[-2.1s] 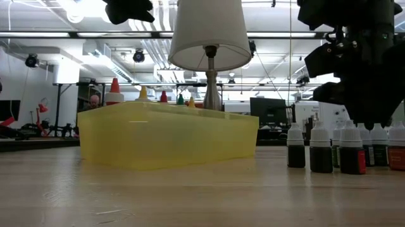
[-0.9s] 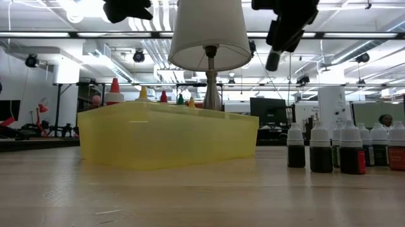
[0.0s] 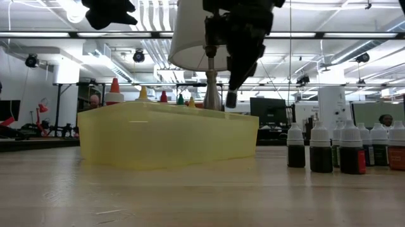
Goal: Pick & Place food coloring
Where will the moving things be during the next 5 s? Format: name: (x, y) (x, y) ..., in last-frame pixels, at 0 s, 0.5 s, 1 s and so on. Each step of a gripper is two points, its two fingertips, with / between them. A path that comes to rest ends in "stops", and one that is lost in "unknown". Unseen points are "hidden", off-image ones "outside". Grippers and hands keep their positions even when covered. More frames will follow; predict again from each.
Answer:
dark food coloring bottle with white cap: (233, 95) (214, 114) hidden hidden hidden hidden hidden hidden hidden hidden hidden
robot's left gripper: (133, 17)/(133, 9) (129, 14)/(129, 6) (125, 9)/(124, 0) stops
robot's right gripper: (232, 91)/(232, 92) (211, 108)/(211, 109) (205, 124)/(207, 124) (210, 131)/(212, 131) (206, 132)/(208, 132) (208, 138)/(210, 138) (205, 138)/(210, 138) (205, 121)/(210, 122) (226, 77)/(229, 81) (254, 45)/(254, 53) (297, 27)/(294, 40)

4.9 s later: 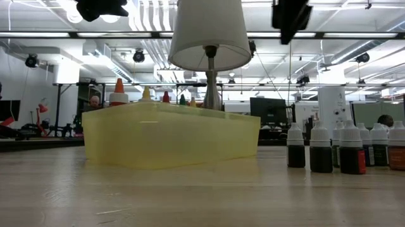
robot's left gripper: (124, 9)/(124, 1) (124, 6)/(124, 1) outside (98, 3)/(98, 3) (106, 30)/(106, 30) (106, 54)/(106, 53) (105, 57)/(105, 57) stops
robot's right gripper: (286, 32)/(284, 43) (324, 33)/(320, 45) (334, 55)/(331, 64) (327, 57)/(325, 64) (325, 57)/(323, 63) (325, 57)/(323, 63) (325, 57)/(323, 63) (335, 53)/(332, 60) (343, 58)/(335, 72) (350, 90)/(345, 100) (343, 96)/(357, 103)

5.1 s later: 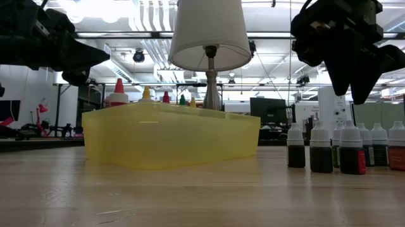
dark food coloring bottle with white cap: hidden hidden hidden hidden hidden hidden hidden (350, 131) (318, 102) (291, 89) (273, 83)
robot's right gripper: (341, 97)/(357, 104) (326, 103)/(344, 110) (329, 126)/(348, 130) (343, 132)/(363, 135) (344, 136)/(363, 138) (349, 139)/(360, 140) (350, 139)/(356, 139) (349, 127)/(354, 128) (315, 92)/(318, 95) (291, 82)/(293, 84) (271, 76)/(273, 79)

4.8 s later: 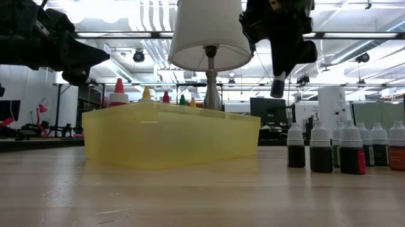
dark food coloring bottle with white cap: (278, 84) (267, 82) (248, 79) (230, 78) (227, 92) (232, 110) (238, 117) hidden hidden hidden hidden
robot's right gripper: (278, 77)/(280, 80) (267, 75)/(269, 78) (251, 68)/(253, 71) (229, 71)/(232, 74) (228, 86)/(231, 88) (229, 102)/(232, 104) (235, 111)/(238, 112) (232, 120)/(235, 121) (227, 125)/(230, 125) (226, 135)/(229, 135) (224, 135)/(226, 135)

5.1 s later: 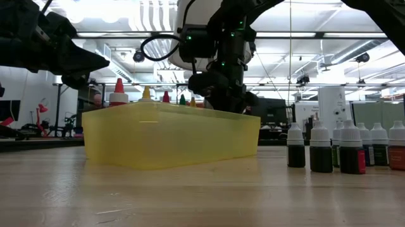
robot's right gripper: (223, 135)/(226, 135) (223, 135)/(225, 135) (222, 135)/(227, 135) (221, 133)/(228, 134) (219, 128)/(225, 129) (220, 117)/(226, 119) (225, 97)/(230, 100) (240, 78)/(244, 82) (257, 43)/(258, 50) (286, 23)/(281, 31) (310, 18)/(302, 25)

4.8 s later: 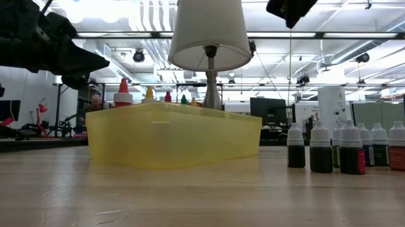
robot's right gripper: (300, 17)/(291, 26) (318, 23)/(317, 24) (355, 16)/(355, 16) outside outside outside outside outside outside outside outside

